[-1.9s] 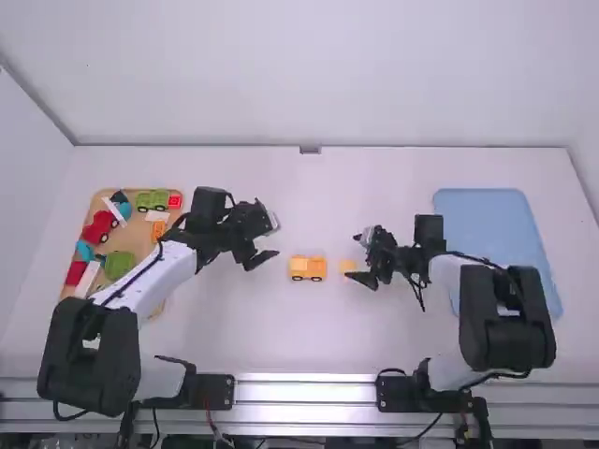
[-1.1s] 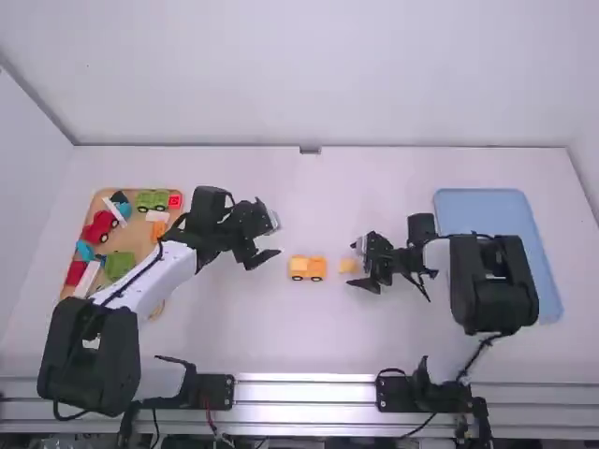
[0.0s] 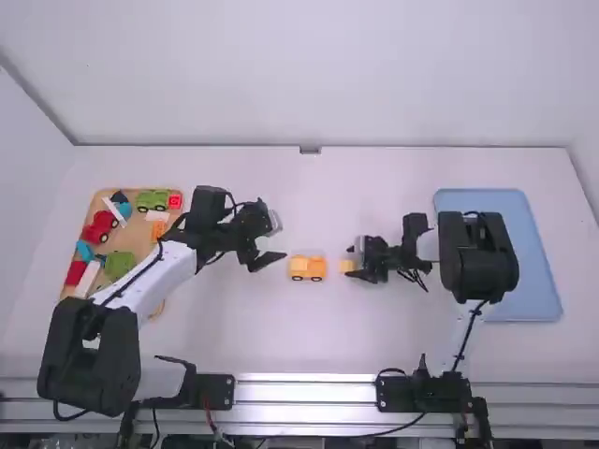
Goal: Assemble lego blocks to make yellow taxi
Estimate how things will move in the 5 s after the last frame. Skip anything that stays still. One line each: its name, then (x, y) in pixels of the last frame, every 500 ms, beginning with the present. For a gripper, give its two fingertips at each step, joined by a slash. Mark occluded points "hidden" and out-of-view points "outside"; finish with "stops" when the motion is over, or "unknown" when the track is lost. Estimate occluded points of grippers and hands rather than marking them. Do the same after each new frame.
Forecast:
small yellow lego brick: (348, 267) (347, 264) (343, 261) (337, 259) (332, 258) (331, 253) (322, 259) (321, 265) stops
robot's left gripper: (274, 218)/(286, 254) (277, 220)/(289, 255) (290, 238)/(298, 273) (303, 250)/(307, 285) (305, 255)/(307, 282) (305, 259)/(307, 280) stops
robot's right gripper: (346, 272)/(347, 251) (344, 269)/(344, 260) (341, 263)/(342, 254) (333, 265)/(332, 256) (330, 264)/(329, 255) (330, 258)/(328, 249) (321, 260)/(321, 249) (318, 268)/(319, 257) (319, 273)/(319, 263) stops

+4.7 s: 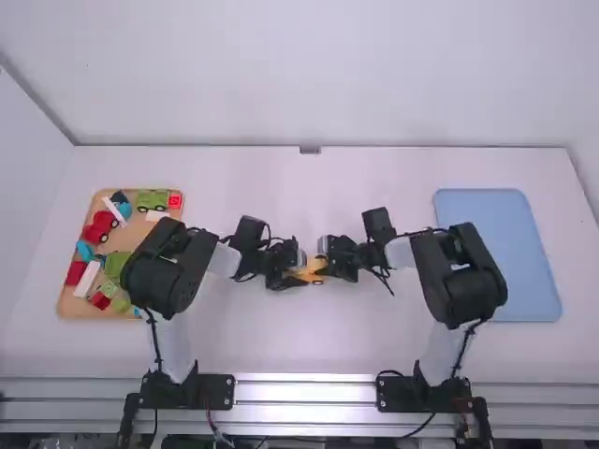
robot's right gripper: (315, 271)/(315, 261) (315, 273)/(315, 263) (315, 272)/(315, 261) (314, 274)/(315, 255) (314, 270)/(314, 260) (314, 275)/(315, 252) (322, 260)/(322, 260) (314, 269)/(314, 269) (318, 266)/(318, 266) stops

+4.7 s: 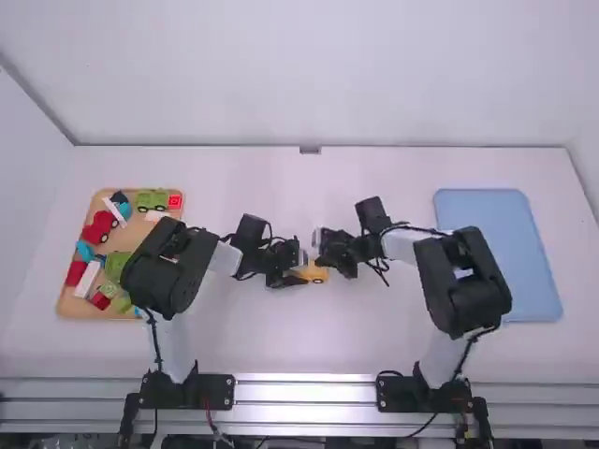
robot's left gripper: (306, 261)/(307, 282) (306, 261)/(307, 282) (304, 259)/(305, 280) (305, 254)/(306, 274) (304, 251)/(305, 271) (304, 249)/(305, 282) (290, 240)/(294, 272) (253, 213)/(270, 243) (198, 201)/(235, 214) (117, 210)/(159, 204) (92, 218)/(134, 206)
robot's right gripper: (316, 263)/(316, 263) (316, 265)/(316, 265) (314, 261)/(314, 261) (333, 233)/(333, 233) (334, 239)/(343, 225) (331, 241)/(351, 213) (330, 229)/(352, 202) (330, 225)/(353, 198) (330, 225)/(353, 199) (331, 223)/(354, 196) (329, 217)/(353, 190)

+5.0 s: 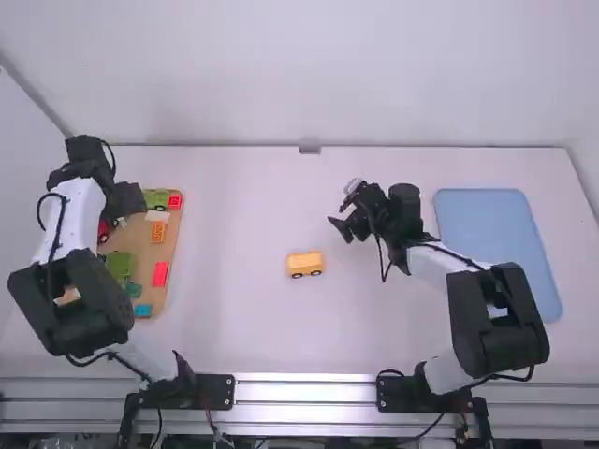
orange lego brick: (158, 231) (158, 231) (158, 231) (158, 231) (158, 231) hidden hidden hidden (186, 194) (224, 198) (262, 203)
robot's left gripper: (92, 218)/(134, 206) (106, 213)/(147, 205) (130, 227)/(166, 224) (131, 224)/(166, 220) (143, 231)/(165, 229) (151, 237)/(164, 236) (153, 238)/(163, 237) (145, 224)/(156, 223) (211, 202)/(220, 208) (270, 201)/(275, 211) (279, 205)/(282, 214)
robot's right gripper: (329, 217)/(353, 190) (326, 212)/(351, 186) (320, 213)/(344, 186) (320, 211)/(344, 183) (319, 210)/(344, 182) (319, 209)/(344, 182) (319, 209)/(344, 182) (309, 215)/(328, 182) (298, 202)/(313, 169) (284, 214)/(277, 185) (281, 213)/(275, 196)

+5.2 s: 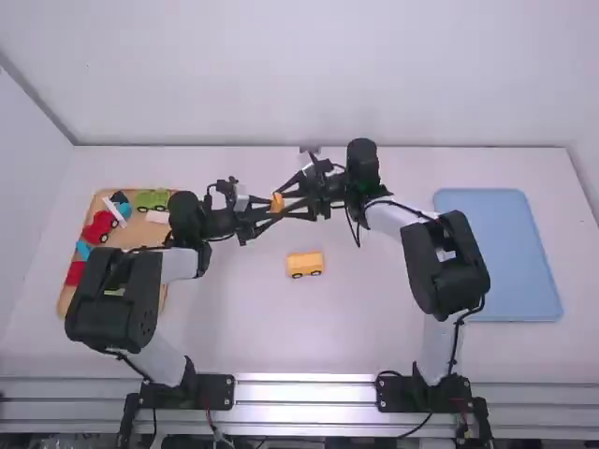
orange lego brick: (277, 205) (277, 207) (305, 215) (337, 223) (349, 245) (355, 260) stops
robot's left gripper: (279, 204)/(282, 214) (276, 193)/(286, 223) (268, 204)/(285, 224) (243, 204)/(270, 215) (222, 185)/(255, 200) (211, 195)/(247, 213) (212, 196)/(248, 214) (229, 197)/(260, 222) (272, 218)/(283, 254) (284, 231)/(288, 267) (299, 235)/(301, 273)
robot's right gripper: (280, 212)/(275, 196) (279, 208)/(276, 199) (299, 188)/(303, 183) (332, 219)/(340, 212) (343, 237)/(350, 229) (348, 260)/(350, 251) (343, 268)/(348, 239) (347, 250)/(354, 217) (353, 260)/(364, 229) (351, 274)/(360, 243) (354, 269)/(358, 253)

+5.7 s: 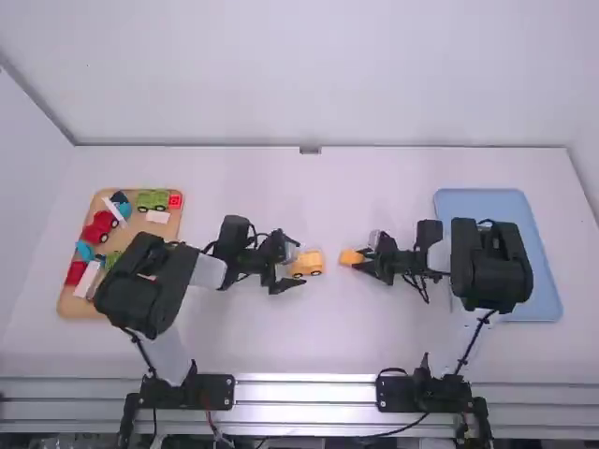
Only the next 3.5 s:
orange lego brick: (352, 258) (339, 257) (332, 255) (326, 256) (318, 258) (312, 261) stops
robot's left gripper: (300, 246)/(306, 281) (298, 251)/(304, 285) (301, 246)/(307, 276) (301, 254)/(305, 275) stops
robot's right gripper: (353, 263)/(355, 255) (340, 263)/(341, 254) (334, 261)/(335, 251) (330, 260)/(331, 250) (314, 262)/(314, 252) (312, 266)/(311, 256) stops

